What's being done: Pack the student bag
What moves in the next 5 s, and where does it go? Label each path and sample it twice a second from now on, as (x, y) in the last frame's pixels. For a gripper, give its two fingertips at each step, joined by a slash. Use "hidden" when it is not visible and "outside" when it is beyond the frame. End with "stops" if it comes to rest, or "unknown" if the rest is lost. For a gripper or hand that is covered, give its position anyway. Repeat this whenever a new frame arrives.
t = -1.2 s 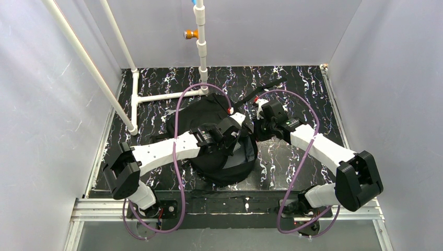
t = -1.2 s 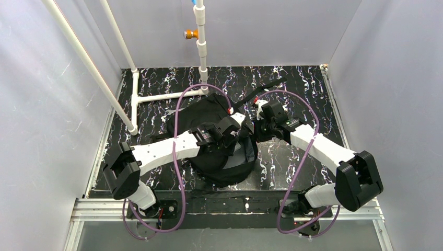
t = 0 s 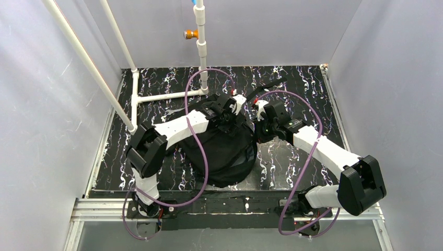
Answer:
robot's left gripper: (223, 121)/(235, 130) (229, 118)/(234, 123) (224, 115)/(229, 117) (222, 113)/(232, 116) (221, 133)/(231, 136) (242, 159)/(248, 168) (243, 162)/(250, 171) (247, 160)/(248, 161) (245, 162)/(245, 162) (242, 167)/(242, 167) (233, 167)/(233, 167)
robot's right gripper: (254, 140)/(254, 140) (254, 141)/(254, 141) (255, 153)/(255, 153) (246, 160)/(246, 160) (253, 159)/(253, 159) (247, 164)/(247, 164) (245, 162)/(245, 162) (248, 161)/(248, 161) (250, 150)/(262, 154) (246, 151)/(256, 155) (247, 153)/(247, 153)

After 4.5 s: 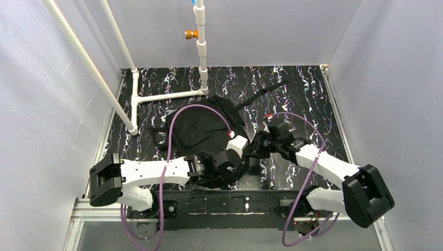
black backpack: (208, 139) (214, 138) (218, 137) (220, 136) (221, 135) (221, 134) (222, 133) (234, 134) (264, 138) (274, 145) (276, 146)
robot's left gripper: (239, 168)/(239, 168) (222, 169)/(222, 169) (217, 169)/(217, 169) (224, 166)/(224, 166) (230, 167)/(230, 167) (221, 166)/(221, 166) (204, 162)/(204, 162) (199, 161)/(213, 164) (202, 148)/(217, 153) (196, 126)/(214, 133) (168, 100)/(191, 112)
robot's right gripper: (244, 154)/(246, 155) (258, 145)/(258, 145) (266, 134)/(266, 134) (265, 129)/(281, 131) (245, 156)/(257, 162) (254, 157)/(254, 157) (258, 155)/(258, 155) (274, 155)/(274, 155) (313, 155)/(313, 155) (327, 139)/(339, 152) (334, 123)/(356, 132)

